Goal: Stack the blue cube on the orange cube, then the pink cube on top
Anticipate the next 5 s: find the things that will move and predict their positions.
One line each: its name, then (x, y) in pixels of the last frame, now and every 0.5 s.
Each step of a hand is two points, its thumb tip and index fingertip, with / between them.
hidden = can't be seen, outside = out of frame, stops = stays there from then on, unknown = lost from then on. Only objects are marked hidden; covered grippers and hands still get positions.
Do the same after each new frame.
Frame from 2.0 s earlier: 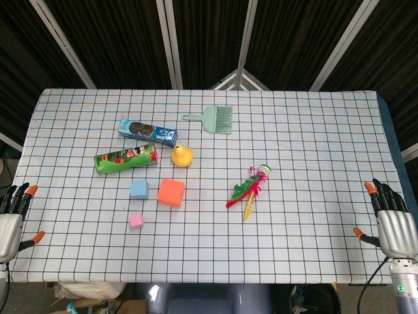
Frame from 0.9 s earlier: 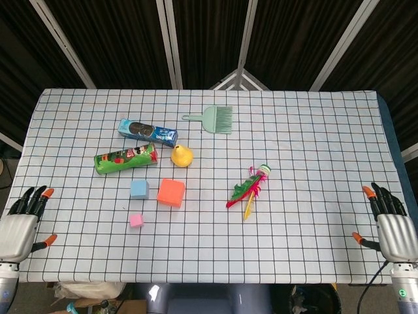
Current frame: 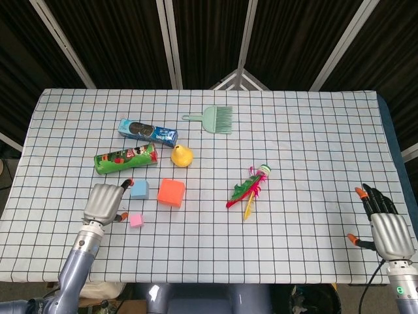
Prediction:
blue cube: (139, 190) (139, 190) (139, 190) (139, 190) (139, 190) (139, 190) (142, 190) (147, 186) (164, 189) (172, 189) (168, 188)
left hand: (127, 214)/(133, 183) (125, 209)/(129, 178) (130, 203)/(133, 177) (134, 200)/(136, 176) (137, 200)/(139, 177) (140, 198)/(142, 179) (142, 198)/(144, 178) (145, 195)/(148, 175) (161, 198)/(166, 177) (168, 199)/(174, 178) (165, 198)/(172, 177)

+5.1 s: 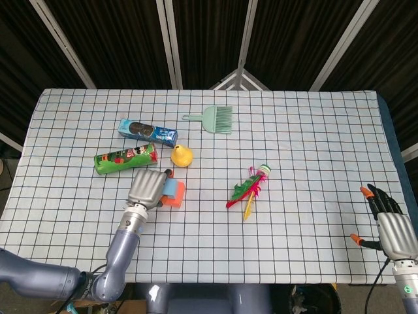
left hand: (164, 198)/(171, 177) (166, 198)/(173, 178) (168, 198)/(175, 177) (167, 197)/(174, 177) (164, 197)/(172, 176) (164, 196)/(171, 176) (165, 198)/(173, 176) (165, 200)/(173, 170) (149, 206)/(158, 164) (117, 226)/(122, 193) (125, 231)/(129, 205)

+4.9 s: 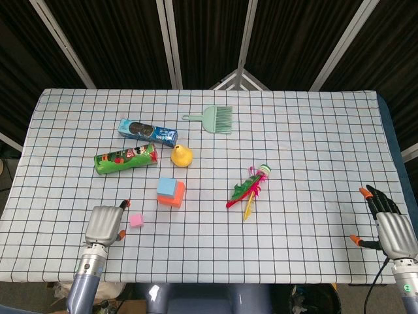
pink cube: (137, 220) (137, 220) (137, 220) (137, 220) (137, 220) (137, 218) (134, 212) (129, 197) (144, 186) (158, 181) (160, 182)
left hand: (125, 232)/(129, 204) (127, 231)/(131, 208) (131, 232)/(134, 209) (135, 230)/(138, 211) (135, 228)/(138, 212) (135, 226)/(138, 211) (132, 220)/(136, 204) (127, 205)/(130, 188) (141, 193)/(147, 177) (154, 189)/(162, 174) (157, 189)/(165, 175)

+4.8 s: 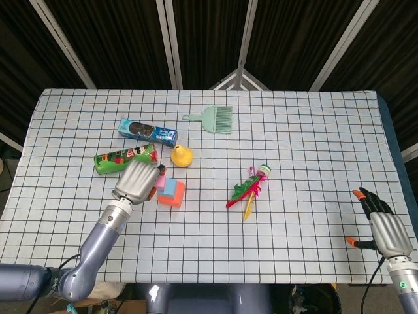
left hand: (155, 188)/(163, 174) (159, 190)/(168, 175) (161, 190)/(170, 176) (163, 190)/(171, 176) (162, 190)/(170, 176) (159, 190)/(167, 175) (159, 190)/(168, 175) (160, 198)/(174, 168) (126, 205)/(133, 171) (94, 214)/(96, 176) (77, 223)/(79, 188)

